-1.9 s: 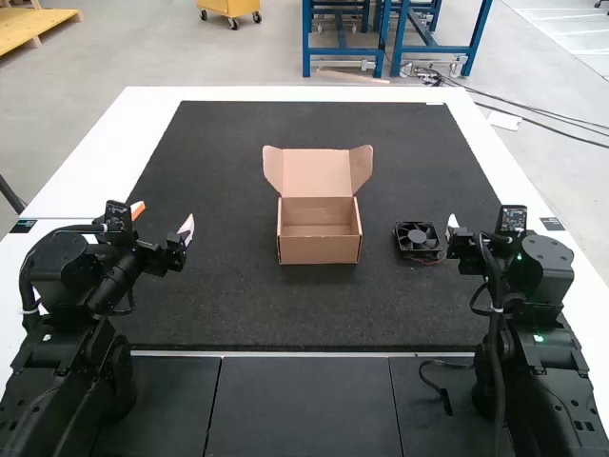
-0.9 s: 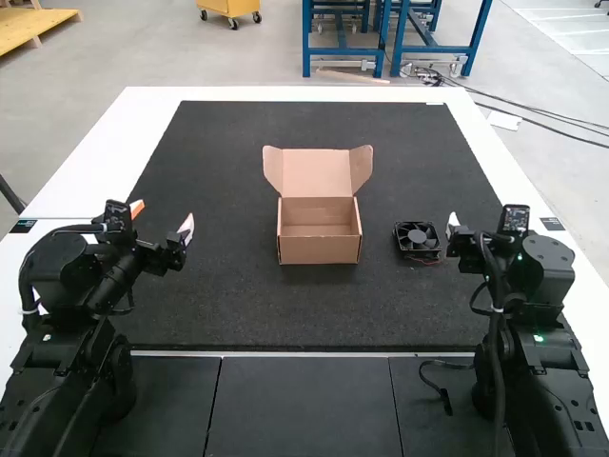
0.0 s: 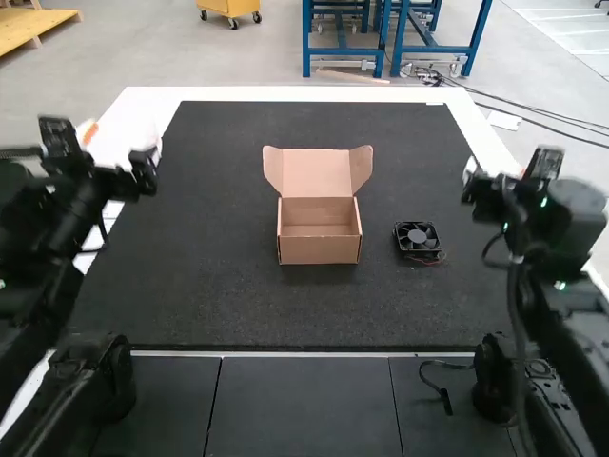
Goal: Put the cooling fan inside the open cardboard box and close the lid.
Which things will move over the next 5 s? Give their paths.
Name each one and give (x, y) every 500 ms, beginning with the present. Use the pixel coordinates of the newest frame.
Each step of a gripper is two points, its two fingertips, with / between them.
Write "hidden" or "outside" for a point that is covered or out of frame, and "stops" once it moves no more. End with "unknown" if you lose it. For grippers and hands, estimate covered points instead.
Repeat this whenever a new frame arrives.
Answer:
black cooling fan: (417, 239) (417, 239) (417, 239) (417, 239) (417, 239) (417, 239) (417, 239) (417, 239) (417, 239) (418, 234) (422, 221)
left gripper: (154, 129)/(96, 123) (147, 63)/(85, 62) (236, 111)/(216, 107) (270, 157)/(238, 138) (286, 189)/(251, 162) (288, 199)/(253, 170) (286, 199)/(251, 170) (285, 198)/(250, 169) (285, 198)/(250, 169) (284, 200)/(248, 171) (280, 206)/(244, 177)
right gripper: (472, 157)/(524, 169) (481, 130)/(529, 140) (468, 146)/(514, 155) (453, 182)/(500, 189) (444, 212)/(488, 217) (439, 225)/(481, 228) (434, 230)/(475, 233) (429, 235)/(469, 238) (432, 238)/(457, 242) (435, 234)/(450, 238) (439, 222)/(452, 225)

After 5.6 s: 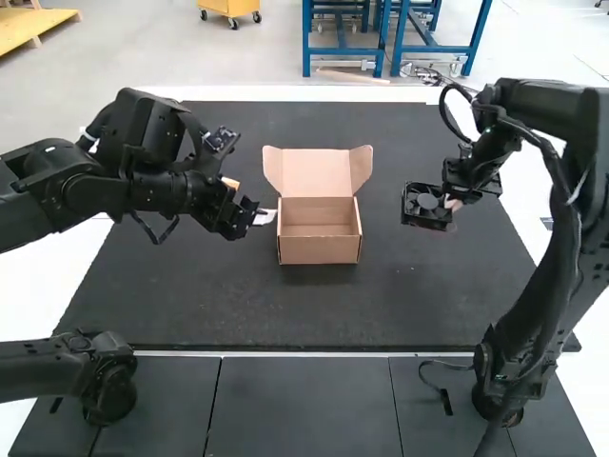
black cooling fan: (426, 206) (392, 206) (358, 207) (324, 208) (320, 208) (316, 209) (316, 212) (315, 222) (313, 228) (310, 232) (310, 232)
left gripper: (276, 212)/(239, 185) (272, 216)/(234, 189) (267, 221)/(230, 192) (263, 225)/(226, 196) (263, 223)/(226, 195) (264, 222)/(226, 193) (265, 221)/(226, 192) (260, 215)/(221, 188) (256, 209)/(216, 183) (253, 201)/(212, 178) (249, 181)/(241, 176)
right gripper: (444, 207)/(454, 209) (411, 207)/(421, 210) (378, 207)/(388, 210) (344, 208)/(355, 210) (339, 206)/(349, 209) (333, 205)/(342, 208) (332, 209)/(342, 212) (330, 220)/(340, 223) (321, 207)/(339, 213) (307, 178)/(340, 190) (340, 160)/(382, 170)

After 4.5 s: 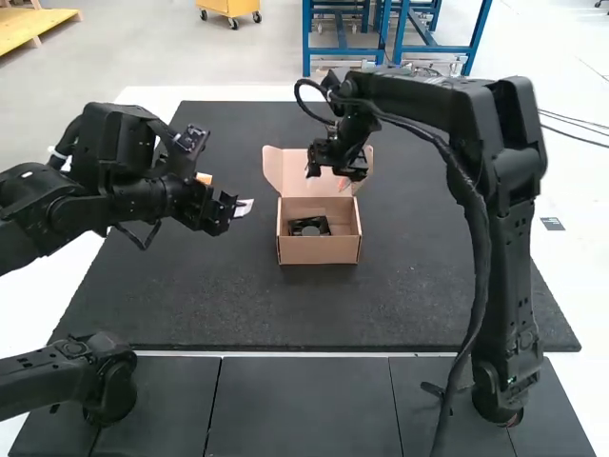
left gripper: (253, 201)/(212, 178) (249, 181)/(241, 176) (252, 167)/(246, 164) (253, 169)/(248, 166) (251, 162)/(247, 159) (256, 158)/(252, 155) (263, 157)/(260, 154) (271, 155)/(267, 152) (273, 156)/(269, 153) (273, 156)/(269, 153) (287, 162)/(283, 159)
right gripper: (307, 178)/(340, 190) (340, 160)/(382, 170) (346, 158)/(369, 166) (360, 150)/(364, 153) (354, 154)/(358, 156) (349, 155)/(355, 157) (352, 152)/(358, 154) (358, 153)/(363, 155) stops

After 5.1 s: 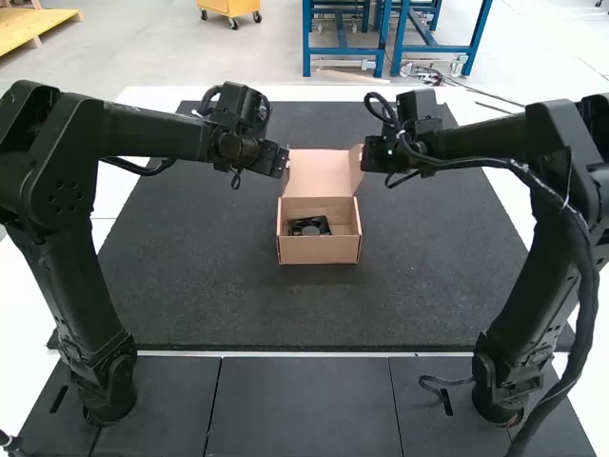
brown cardboard box: (320, 206) (320, 204) (320, 203) (320, 203) (320, 205) (319, 208) (319, 213) (318, 217) stops
left gripper: (290, 163)/(286, 160) (288, 164)/(285, 161) (284, 166)/(280, 163) (283, 174)/(279, 171) (284, 180)/(280, 177) (282, 189)/(278, 186) (283, 200)/(279, 197) (284, 210)/(280, 207) (281, 214)/(277, 211) (269, 217)/(265, 214) (250, 212)/(246, 208)
right gripper: (359, 156)/(363, 158) (354, 163)/(358, 165) (358, 175)/(362, 173) (358, 184)/(361, 182) (356, 193)/(360, 191) (355, 202)/(359, 199) (353, 211)/(357, 208) (351, 220)/(354, 217) (346, 227)/(350, 224) (343, 225)/(346, 222) (344, 205)/(346, 200)

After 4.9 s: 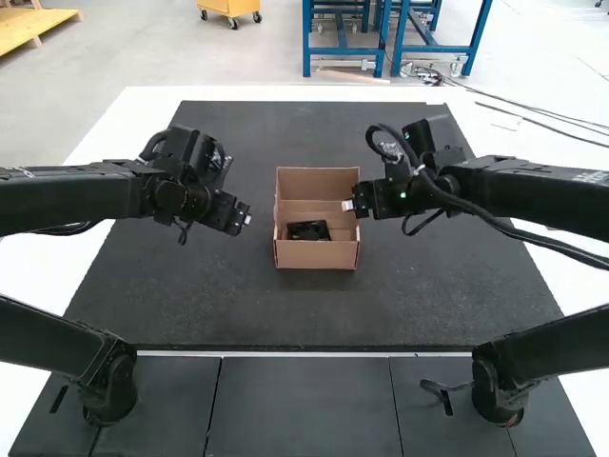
brown cardboard box: (318, 218) (318, 218) (318, 218) (318, 218) (317, 224) (317, 231) stops
left gripper: (250, 220)/(246, 216) (249, 179)/(245, 176) (265, 145)/(261, 142) (299, 151)/(295, 148) (304, 171)/(300, 168) (305, 196)/(303, 192) (306, 215)/(303, 211) (305, 223)/(302, 219) (304, 228)/(301, 224) (294, 207)/(291, 203) (275, 169)/(272, 165)
right gripper: (343, 208)/(345, 203) (347, 192)/(350, 189) (349, 190)/(352, 187) (354, 186)/(356, 182) (354, 182)/(356, 178) (351, 180)/(354, 176) (350, 184)/(353, 180) (352, 191)/(354, 187) (355, 200)/(357, 195) (360, 198)/(361, 193) (375, 186)/(377, 181)

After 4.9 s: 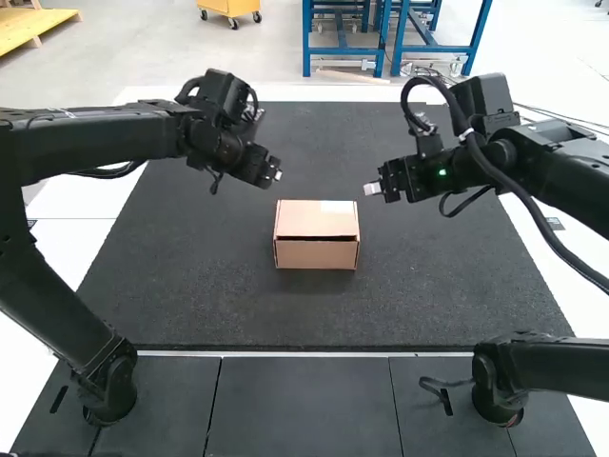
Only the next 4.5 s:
left gripper: (281, 176)/(278, 172) (251, 140)/(249, 135) (217, 125)/(214, 117) (185, 120)/(146, 113) (167, 133)/(105, 122) (166, 155)/(106, 146) (175, 182)/(120, 175) (185, 209)/(136, 205) (178, 209)/(128, 206) (178, 209)/(128, 206)
right gripper: (364, 191)/(366, 187) (416, 164)/(419, 159) (443, 161)/(446, 155) (447, 171)/(453, 165) (444, 189)/(476, 189) (440, 196)/(485, 197) (443, 203)/(490, 207) (448, 211)/(495, 220) stops

